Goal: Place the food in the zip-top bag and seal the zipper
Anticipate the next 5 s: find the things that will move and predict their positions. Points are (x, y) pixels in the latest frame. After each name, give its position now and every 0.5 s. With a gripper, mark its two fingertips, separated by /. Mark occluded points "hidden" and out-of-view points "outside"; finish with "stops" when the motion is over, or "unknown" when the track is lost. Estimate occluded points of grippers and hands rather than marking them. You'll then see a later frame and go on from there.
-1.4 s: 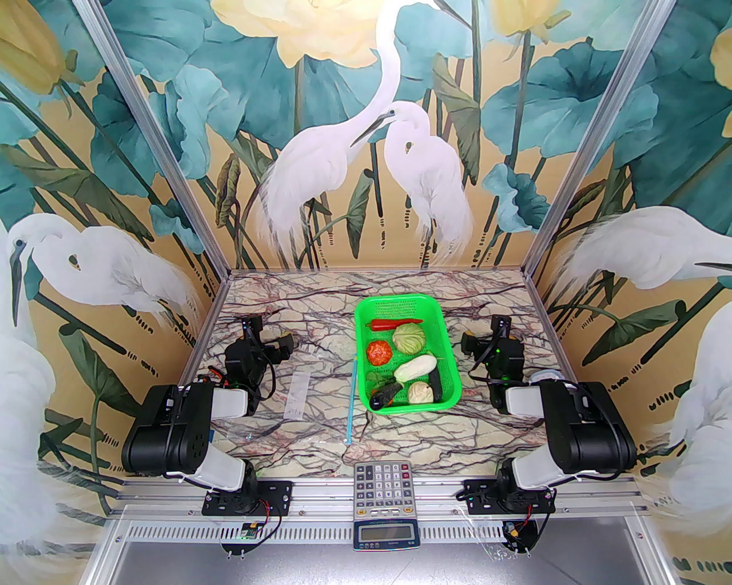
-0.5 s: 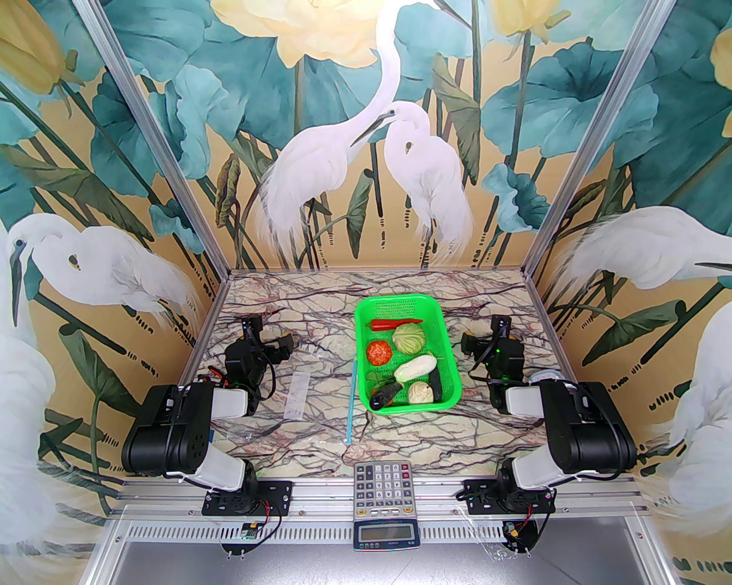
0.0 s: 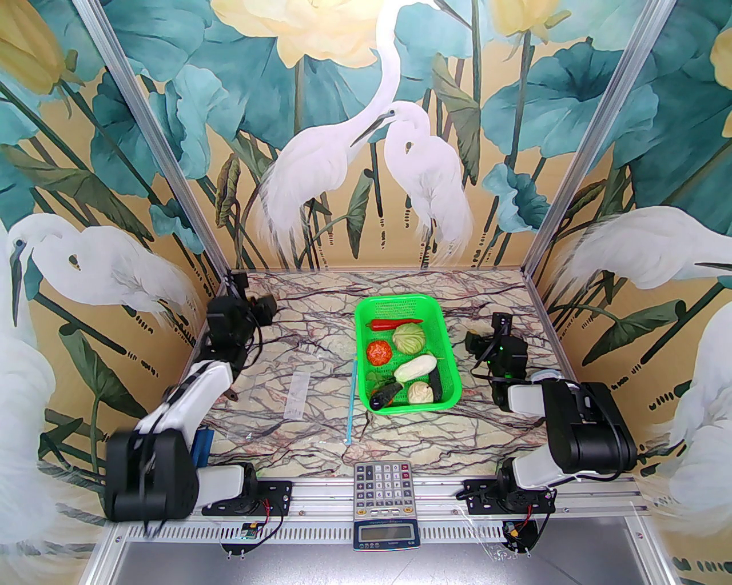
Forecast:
clear zip-top bag with blue zipper: (300, 396) (300, 396) (300, 396) (300, 396) (300, 396) (300, 396) (300, 391) (299, 378) (306, 364) (324, 360) (327, 359)
left gripper: (279, 298)/(282, 310) (309, 330)/(311, 344) (340, 363)/(341, 377) (364, 389)/(364, 404) (368, 392)/(367, 403) (371, 395)/(369, 401) (358, 384)/(356, 390) (345, 366)/(344, 372) (346, 346)/(346, 351) (355, 339)/(355, 345) (358, 338)/(358, 344)
right gripper: (464, 336)/(464, 347) (460, 324)/(459, 336) (455, 313)/(455, 325) (452, 304)/(450, 316) (450, 305)/(449, 317) (449, 306)/(447, 317) (448, 306)/(447, 317) (430, 308)/(429, 320) (386, 320)/(387, 330) (367, 319)/(369, 330) (359, 320)/(361, 330)

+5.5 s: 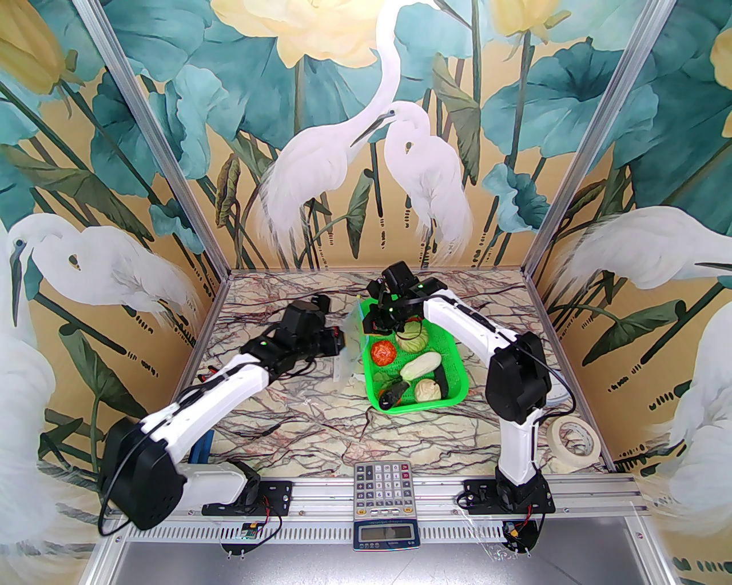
clear zip-top bag with blue zipper: (327, 355) (317, 347) (314, 348) (309, 347) (308, 344) (308, 344) (309, 343) stops
cream garlic bulb: (428, 391) (428, 391) (428, 391) (428, 391) (428, 391) (428, 391) (428, 391) (428, 391) (427, 387) (425, 378) (424, 370)
left gripper: (345, 336)/(345, 342) (309, 339)/(309, 345) (319, 339)/(319, 344) (326, 337)/(326, 343) (329, 337)/(329, 343) (330, 337)/(330, 343) (332, 337)/(332, 343) stops
right gripper: (363, 323)/(364, 329) (356, 320)/(357, 326) (352, 322)/(354, 331) (345, 321)/(349, 333) (367, 314)/(376, 325) (398, 352)/(418, 357) (413, 373)/(437, 376) (418, 382)/(442, 384) (418, 381)/(442, 384) (417, 372)/(439, 375) (415, 363)/(436, 366)

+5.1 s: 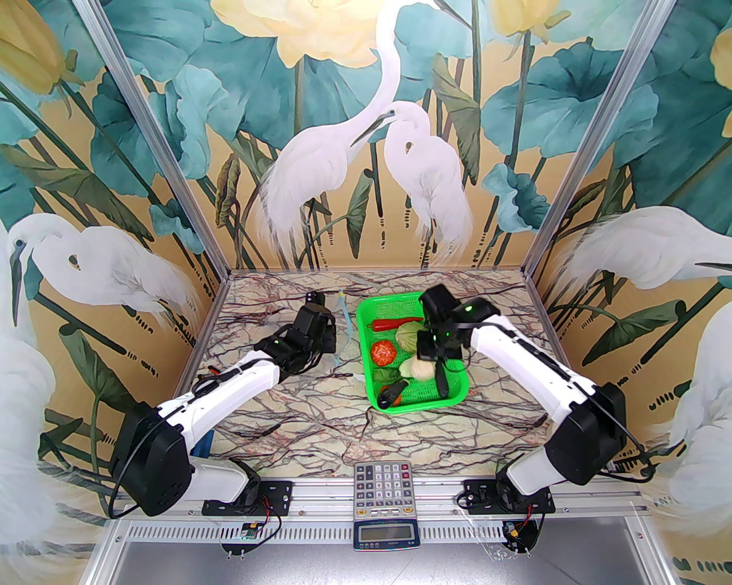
clear zip-top bag with blue zipper: (313, 342) (320, 336) (326, 333) (327, 331) (324, 332) stops
cream garlic bulb: (423, 368) (388, 328) (362, 314) (352, 319) (337, 331) (321, 348) stops
white radish with green leaves: (415, 366) (416, 366) (416, 366) (416, 366) (416, 366) (416, 366) (416, 365) (416, 365) (416, 363) (414, 358) (407, 340)
dark eggplant with green stem: (393, 392) (393, 392) (393, 392) (393, 392) (393, 392) (393, 392) (394, 392) (394, 392) (398, 391) (407, 390) (412, 387)
left gripper: (336, 334)/(336, 339) (342, 325)/(342, 331) (345, 322)/(345, 327) (340, 316)/(340, 322) (332, 319)/(332, 325) (331, 327)/(331, 333) (332, 326)/(332, 332) (331, 326)/(331, 332) (330, 325)/(330, 331) (330, 321)/(330, 327) (330, 319)/(330, 324)
right gripper: (415, 361)/(436, 364) (389, 319)/(397, 333) (366, 304)/(371, 317) (356, 308)/(362, 320) (349, 306)/(355, 319) (359, 305)/(367, 319) (384, 319)/(395, 331) (396, 341)/(413, 353) (404, 353)/(424, 364) (405, 349)/(423, 358) (400, 332)/(415, 341)

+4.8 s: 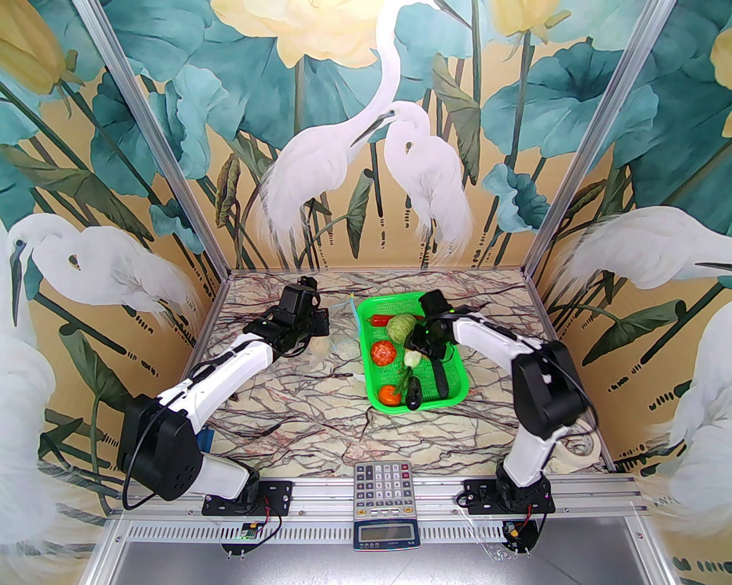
cream garlic bulb: (319, 344) (320, 343) (320, 343) (321, 339) (323, 329) (322, 329) (321, 331) stops
white radish with green leaves: (413, 355) (399, 316) (377, 287) (353, 298) (346, 306) (340, 326) (333, 340) (329, 344) stops
left gripper: (329, 319)/(329, 324) (330, 318)/(330, 324) (331, 318)/(331, 323) (333, 311)/(333, 317) (337, 299)/(337, 304) (334, 298)/(334, 304) (333, 302)/(333, 308) (332, 309)/(332, 315) (332, 315)/(332, 320) stops
right gripper: (406, 347)/(422, 355) (391, 309)/(405, 319) (370, 281)/(381, 291) (345, 293)/(355, 303) (338, 298)/(348, 308) (337, 292)/(343, 305) (368, 285)/(372, 299) (399, 332)/(419, 340) (401, 367)/(430, 372) (397, 371)/(421, 375) (401, 368)/(417, 371)

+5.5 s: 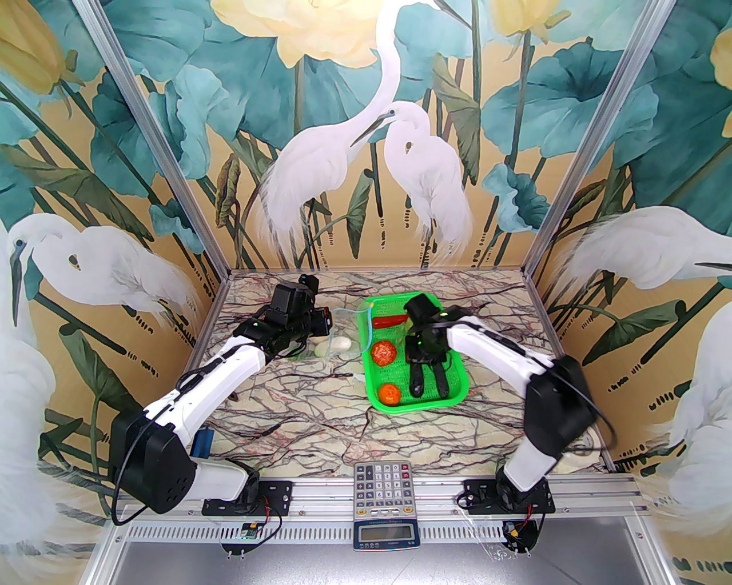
clear zip-top bag with blue zipper: (327, 334) (328, 331) (331, 327) stops
white radish with green leaves: (328, 346) (328, 346) (329, 344) (331, 340) (333, 338) (334, 340) (334, 340) (333, 340) (333, 339) (336, 335) (343, 331)
dark eggplant with green stem: (415, 370) (421, 331) (380, 304) (365, 308) (353, 312) (354, 318) (354, 319) (354, 320) (353, 321) (347, 309) (334, 318)
left gripper: (332, 318)/(332, 323) (335, 313)/(335, 319) (339, 306)/(339, 312) (342, 301)/(342, 306) (344, 296)/(344, 302) (345, 298)/(345, 304) (345, 298)/(345, 304) (345, 297)/(345, 303) (344, 297)/(344, 303) (334, 299)/(334, 305) (320, 318)/(320, 324)
right gripper: (408, 360)/(422, 362) (414, 323)/(428, 328) (376, 296)/(388, 303) (360, 302)/(371, 308) (348, 307)/(358, 313) (349, 310)/(360, 318) (356, 310)/(366, 318) (365, 308)/(372, 317) (373, 308)/(377, 316) (364, 295)/(366, 301) (356, 293)/(357, 299)

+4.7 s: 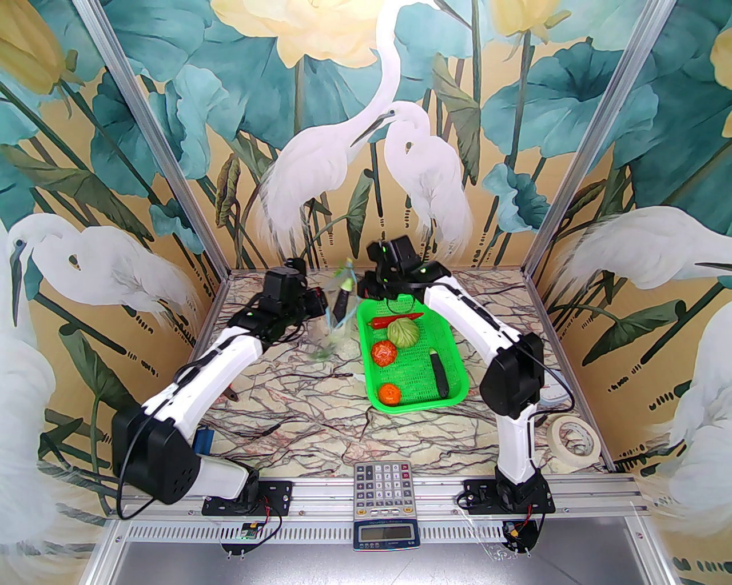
cream garlic bulb: (321, 329) (328, 343) stops
dark eggplant with green stem: (342, 301) (328, 329) (335, 319) (337, 318) (336, 318) (337, 316) (337, 317) (337, 318) (342, 318) stops
left gripper: (327, 301)/(327, 306) (315, 330)/(315, 336) (325, 308)/(325, 314) (328, 306)/(328, 312) (328, 305)/(328, 311) (331, 304)/(331, 310) (331, 304)/(331, 310) (330, 303)/(330, 309) (330, 298)/(330, 303) stops
right gripper: (358, 287)/(359, 292) (355, 297)/(356, 303) (356, 294)/(357, 301) (351, 265)/(353, 278) (337, 277)/(341, 289) (334, 278)/(337, 289) (336, 279)/(339, 289) (340, 280)/(342, 290) (345, 283)/(347, 292) (347, 284)/(350, 295) (340, 282)/(343, 294)

